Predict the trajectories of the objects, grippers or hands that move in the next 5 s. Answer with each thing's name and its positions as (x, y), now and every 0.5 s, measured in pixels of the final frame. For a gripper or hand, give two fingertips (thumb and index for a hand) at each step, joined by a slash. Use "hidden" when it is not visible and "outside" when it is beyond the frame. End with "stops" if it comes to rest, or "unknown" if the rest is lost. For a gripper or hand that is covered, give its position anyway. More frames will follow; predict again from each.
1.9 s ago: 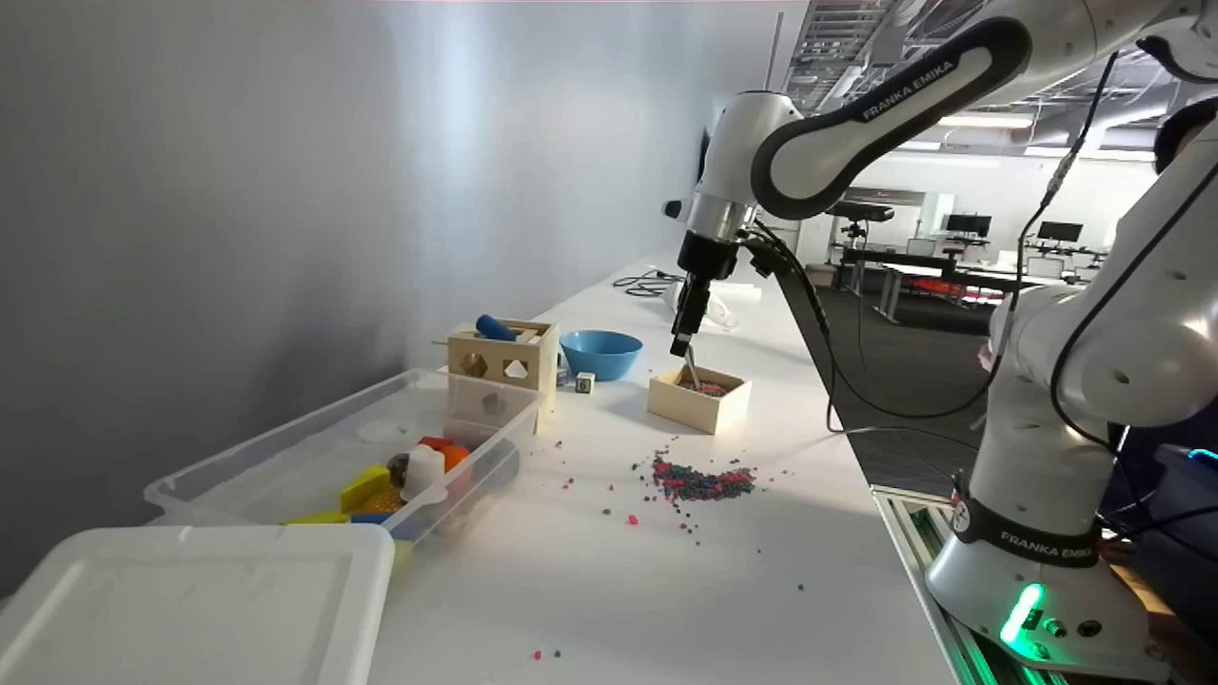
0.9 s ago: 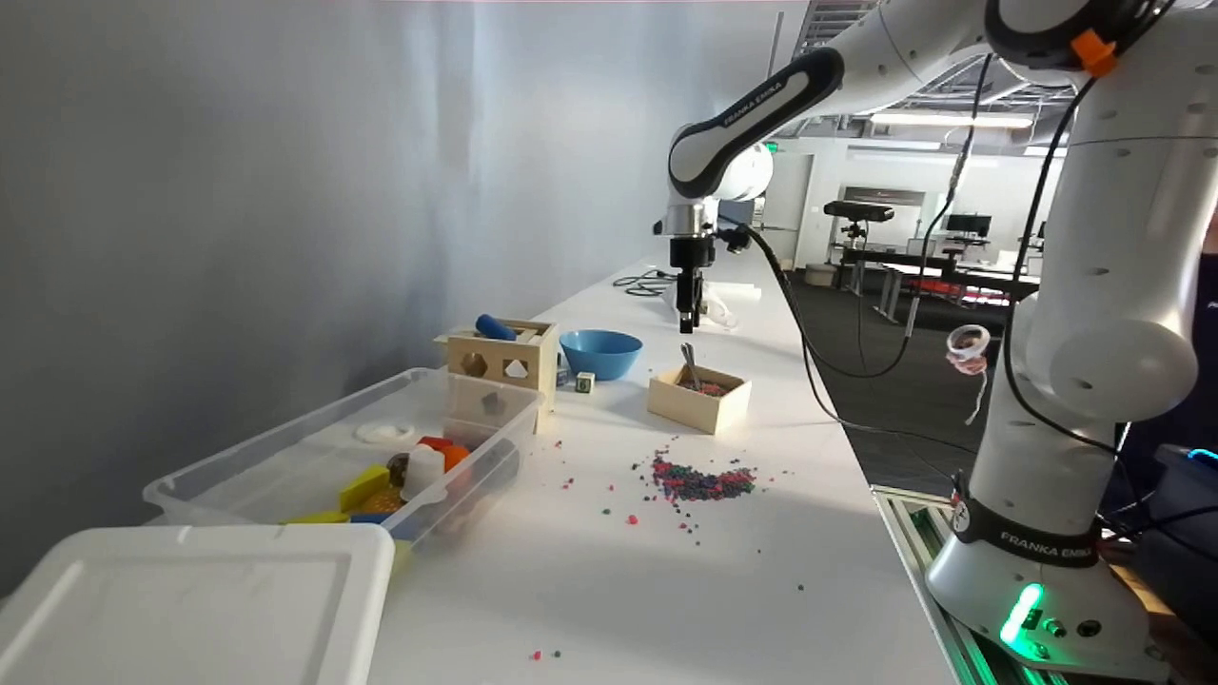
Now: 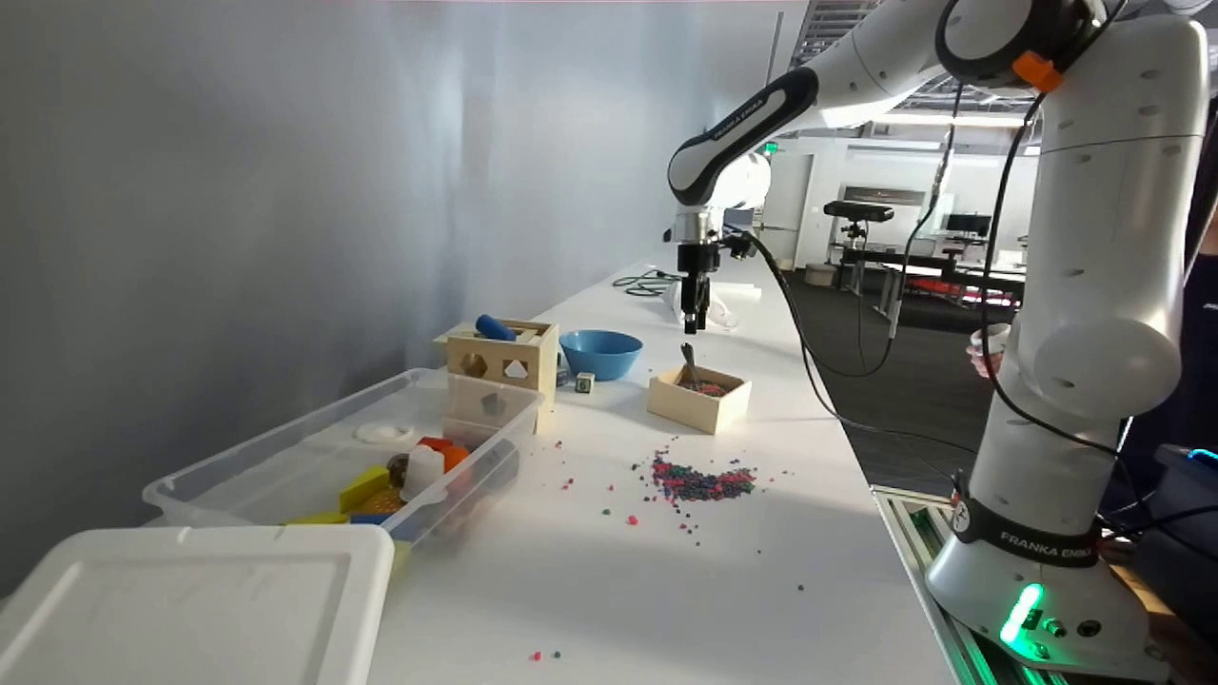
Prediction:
metal spoon: (697, 381) (697, 381) (695, 381) (695, 378) (700, 360) (701, 342) (683, 329) (656, 317) (630, 316) (614, 315) (605, 313)
human hand: (988, 346)/(976, 358) (990, 350)/(978, 363) (985, 346)/(972, 359) (987, 329)/(975, 343) (999, 310)/(991, 320) outside outside (972, 295)/(953, 303) (968, 293)/(950, 301) (958, 289)/(940, 298) (956, 305)/(936, 314)
gripper: (701, 329)/(692, 334) (699, 355)/(688, 353) (688, 353)/(678, 349) (681, 350)/(678, 348) (684, 327)/(683, 326) (683, 296)/(683, 296) (678, 272)/(678, 271) (663, 260)/(662, 260) (641, 272)/(640, 272) (633, 276)/(632, 275) (632, 266)/(631, 265)

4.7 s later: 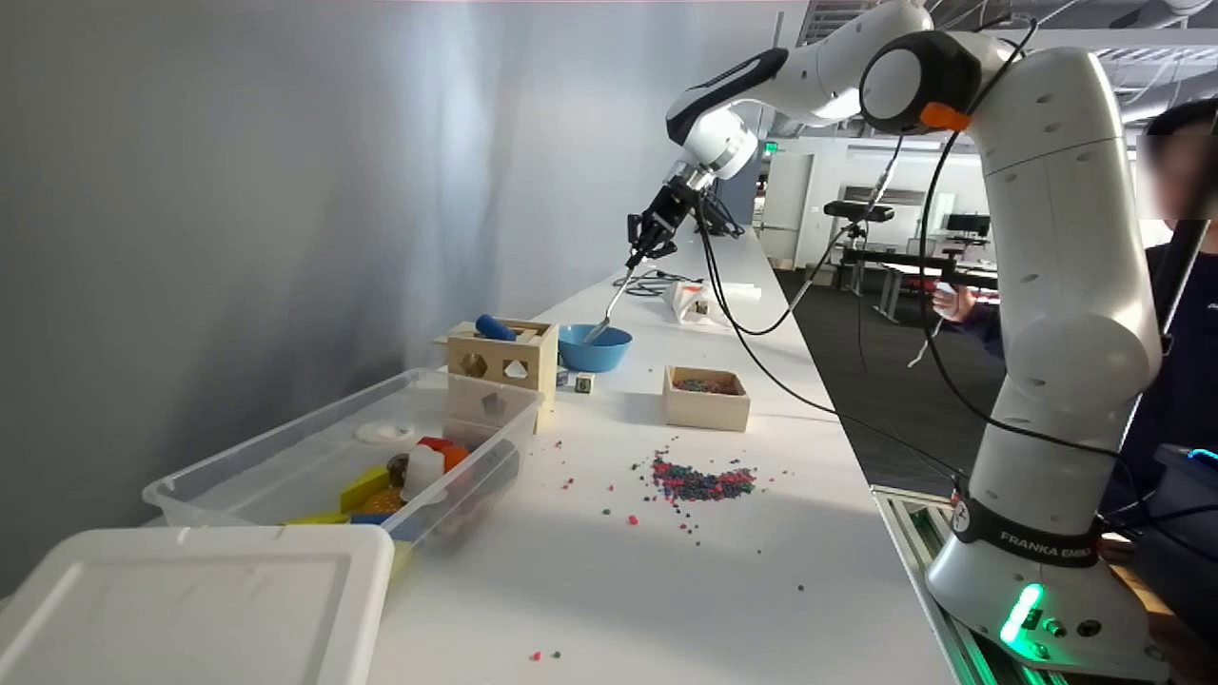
metal spoon: (609, 312) (601, 315) (596, 327) (605, 339) stops
human hand: (953, 287)/(934, 297) (958, 317)/(937, 326) (971, 299)/(952, 308) (978, 287)/(965, 297) outside outside (992, 327)/(976, 341) outside outside outside outside
gripper: (633, 270)/(631, 269) (627, 273)/(626, 272) (618, 291)/(615, 289) (646, 275)/(625, 267) (673, 266)/(645, 258) (699, 315)/(683, 314) (708, 326)/(695, 326) (698, 337)/(693, 339) (683, 347)/(685, 356) (688, 344)/(693, 357) (683, 355)/(689, 369)

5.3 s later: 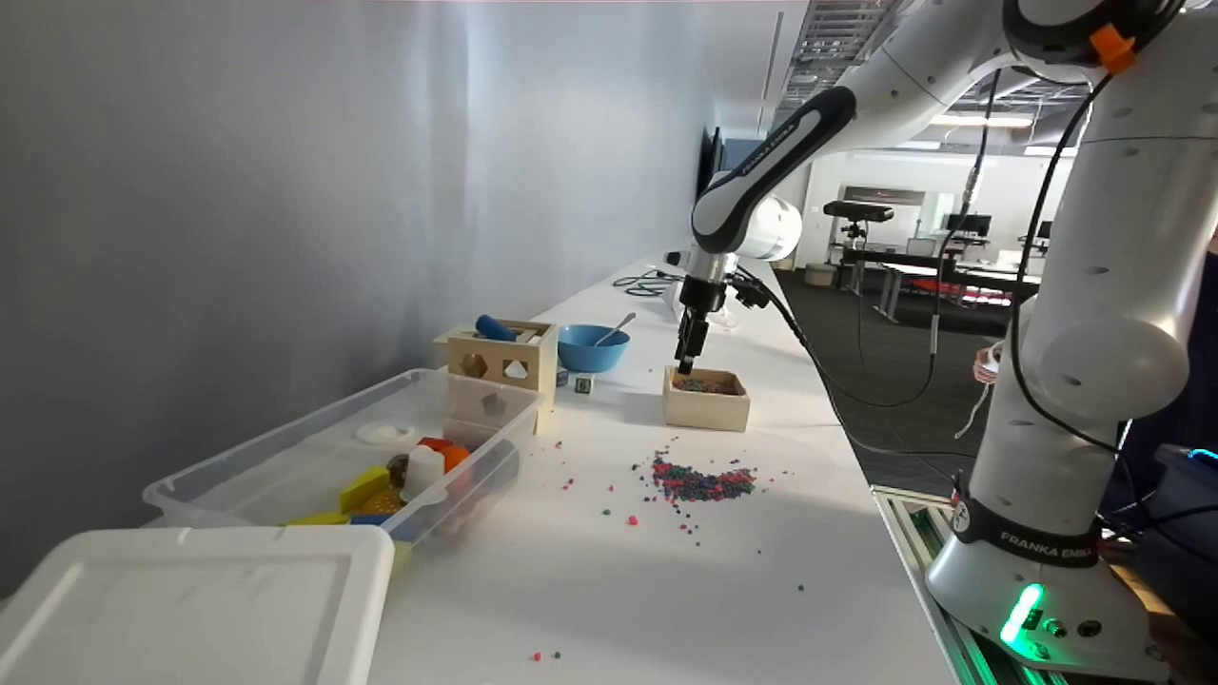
wooden box of beads: (706, 400) (705, 399) (691, 398) (685, 392) (673, 385) (672, 387) (679, 396) stops
human hand: (993, 356)/(982, 367) (990, 350)/(978, 362) (992, 350)/(980, 362) (987, 316)/(975, 327) (989, 335)/(977, 346) outside outside outside outside outside outside
gripper: (681, 359)/(684, 373) (677, 369)/(677, 378) (675, 371)/(675, 374) (678, 366)/(677, 368) (673, 344)/(672, 346) (675, 363)/(674, 365) stops

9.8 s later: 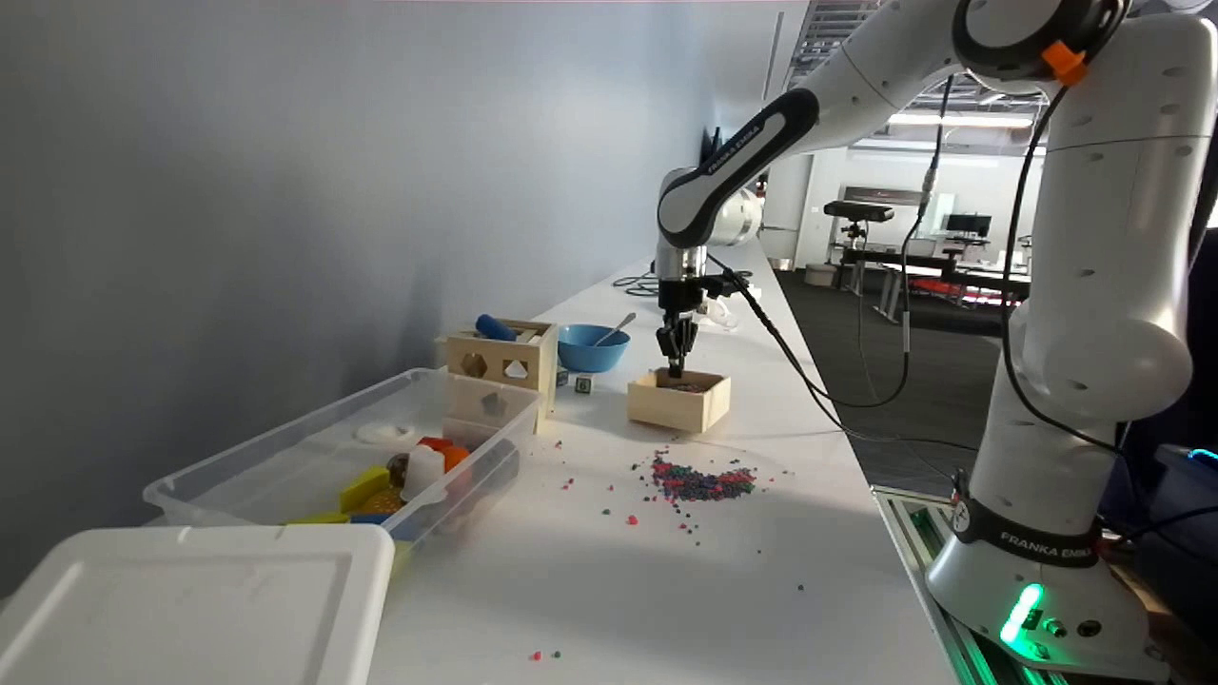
wooden box of beads: (679, 400) (679, 400) (679, 400) (670, 385) (640, 343) (613, 308) (603, 299) (594, 291) (587, 285) stops
human hand: outside outside outside outside outside (950, 293)/(934, 303) (946, 293)/(930, 303) (944, 293)/(928, 303) (947, 295)/(932, 304) (967, 300)/(952, 307) (985, 304)/(971, 310)
gripper: (678, 376)/(677, 376) (678, 376)/(677, 376) (678, 376)/(677, 376) (677, 374)/(676, 374) (648, 327)/(646, 327) (628, 288)/(626, 288) (618, 285)/(616, 284) (605, 263)/(603, 263) stops

